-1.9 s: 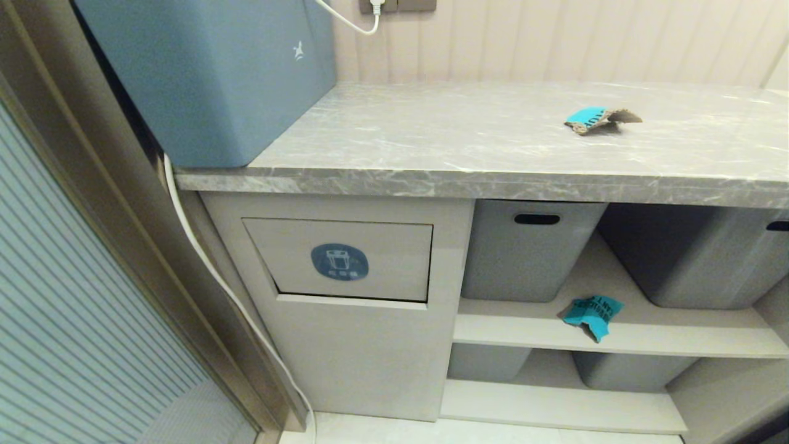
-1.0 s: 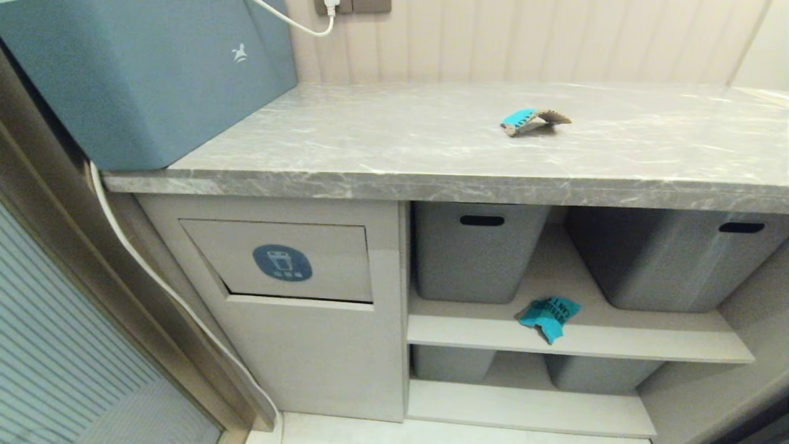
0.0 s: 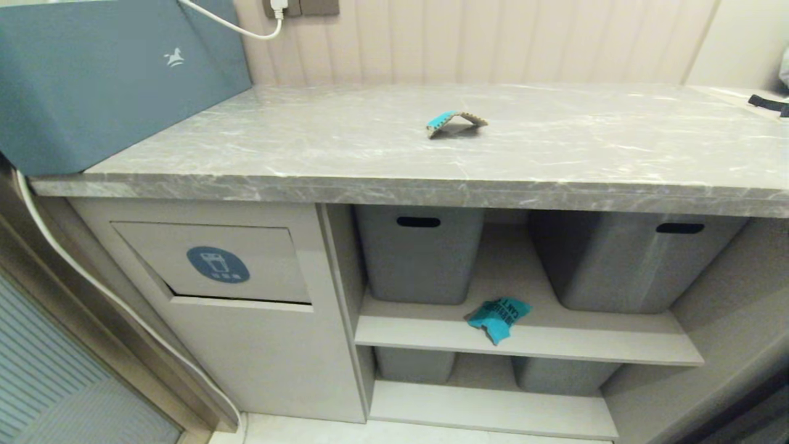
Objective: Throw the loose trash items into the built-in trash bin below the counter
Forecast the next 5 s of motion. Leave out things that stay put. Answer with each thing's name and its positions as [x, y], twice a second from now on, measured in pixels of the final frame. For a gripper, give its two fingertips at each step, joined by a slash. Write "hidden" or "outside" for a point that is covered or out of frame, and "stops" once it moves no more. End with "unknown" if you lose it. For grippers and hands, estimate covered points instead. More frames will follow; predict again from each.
bent teal and brown cardboard scrap: [455, 122] [383, 123] [385, 141] [387, 184] [390, 216] [391, 241] stops
teal scrap with black lettering: [498, 317] [451, 310] [450, 317] [447, 334] [445, 350] [443, 362] stops
trash bin flap with blue sticker: [219, 261] [148, 287] [156, 298] [177, 325] [194, 346] [206, 362] stops
robot's left gripper: outside outside outside outside outside outside outside/[4, 302] [224, 172]/[261, 180] [347, 193]/[382, 223] [359, 209]/[391, 246] [371, 211]/[403, 248]

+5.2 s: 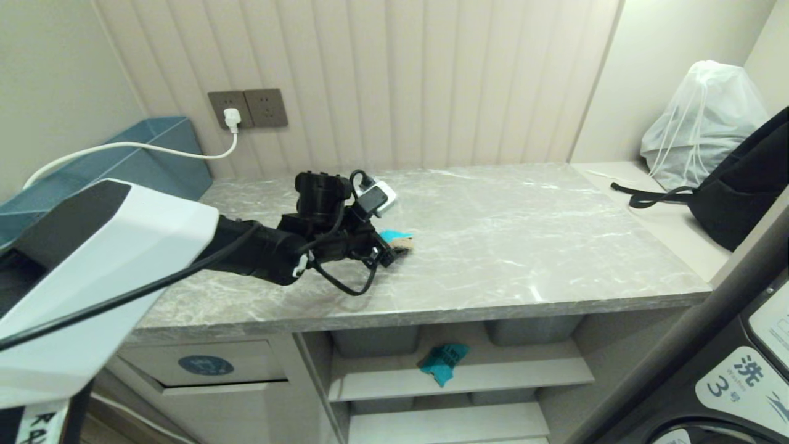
bent teal and brown cardboard scrap: [391, 242] [390, 239] [386, 233] [386, 212] [302, 224] [175, 257] [73, 293] [55, 336] [63, 363] [78, 379] [98, 389]
teal scrap with black lettering: [443, 363] [443, 363] [443, 363] [443, 363] [443, 363] [443, 363] [443, 363] [443, 363] [443, 360] [445, 348] [447, 332]
trash bin flap with blue sticker: [207, 363] [207, 363] [207, 363] [207, 363] [207, 363] [207, 363] [207, 363] [207, 363] [205, 359] [192, 342] [173, 319]
robot's left gripper: [372, 212]/[405, 248] [375, 209]/[407, 244] [379, 211]/[402, 235] [393, 215]/[395, 217] [363, 164]/[365, 165] [180, 206]/[182, 205] [58, 283]/[58, 280] [37, 333]/[37, 329] [49, 357]/[48, 353] [67, 365]/[67, 361] [79, 394]/[79, 390]

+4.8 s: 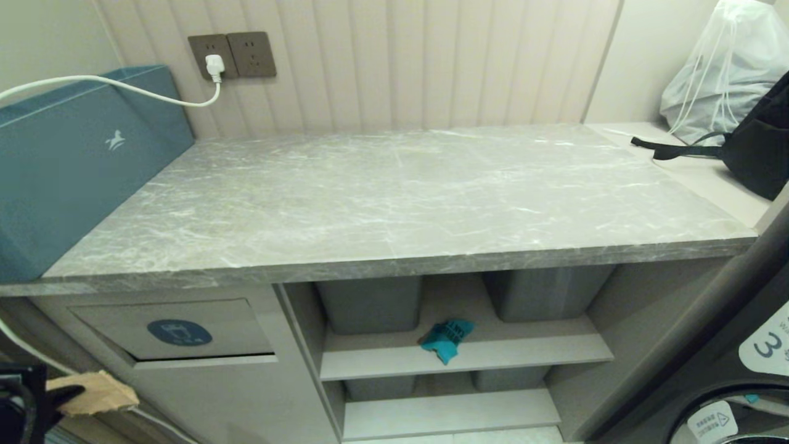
bent teal and brown cardboard scrap: [89, 393] [112, 381] [134, 347] [155, 305] hidden hidden hidden hidden hidden hidden hidden
teal scrap with black lettering: [446, 339] [449, 321] [452, 305] [454, 292] stops
trash bin flap with blue sticker: [181, 329] [160, 303] [141, 279] [125, 257] [126, 249] [128, 240] [129, 234] [125, 248] [126, 255] stops
robot's left gripper: [75, 388]/[75, 384] [96, 384]/[96, 381] [131, 352]/[131, 349] [147, 303]/[146, 301] [157, 265]/[157, 263] [184, 267]/[181, 251] [196, 270]/[188, 232] [176, 308]/[166, 256] [133, 321]/[134, 292] [217, 323]/[218, 322] [344, 336]/[359, 336]

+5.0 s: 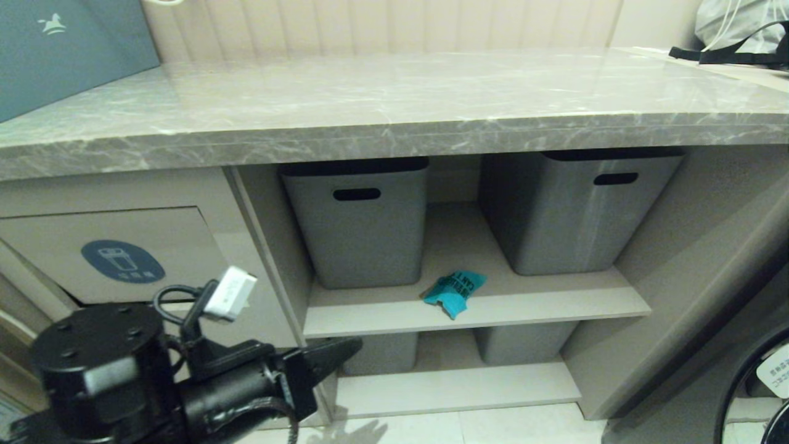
robot's left gripper: [344, 336]/[359, 336] [414, 313]/[450, 300] [426, 315]/[462, 291] [431, 315]/[468, 290] [437, 307]/[474, 282] [441, 300]/[476, 275] [440, 298]/[475, 273] [441, 296]/[477, 273] [445, 295]/[471, 278] [456, 288]/[457, 287] [448, 289]/[450, 288]

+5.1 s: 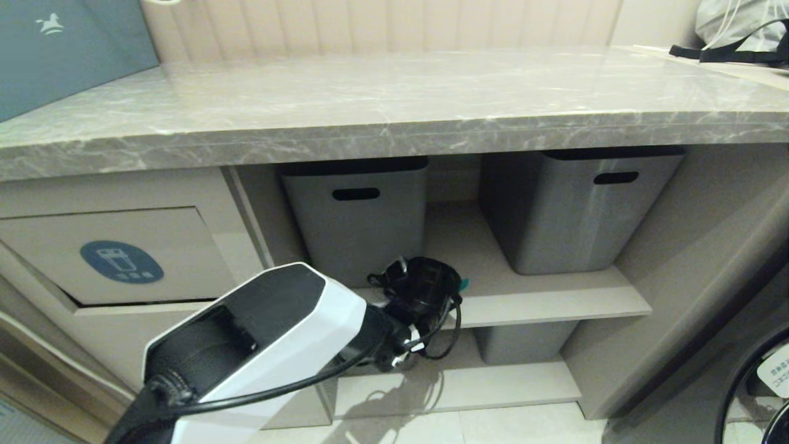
teal scrap with black lettering: [435, 287] [395, 309] [302, 345] [161, 303] [134, 271] [157, 273] [169, 265] hidden hidden hidden hidden
trash bin flap with blue sticker: [125, 258] [125, 258] [125, 258] [125, 258] [128, 247] [130, 239] [131, 235] [130, 237] [132, 224] hidden [131, 230]
robot's left gripper: [443, 293]/[444, 292] [402, 309]/[404, 308] [290, 352]/[292, 351] [126, 328]/[128, 325] [115, 283]/[115, 281] [157, 275]/[157, 273] [172, 266]/[172, 262] [178, 278]/[177, 245] [180, 268]/[176, 224] [184, 268]/[180, 222] [191, 276]/[195, 230]

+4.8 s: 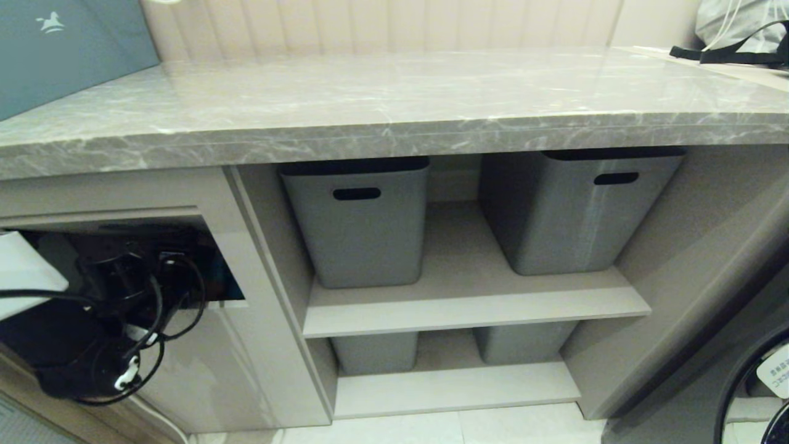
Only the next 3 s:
trash bin flap with blue sticker: [132, 227] [131, 234] [128, 242] [126, 251] [123, 259] stops
robot's left gripper: [190, 274]/[194, 228] [185, 284]/[184, 235] [150, 303]/[146, 246] [78, 352]/[82, 305] [63, 413]/[65, 412] outside outside

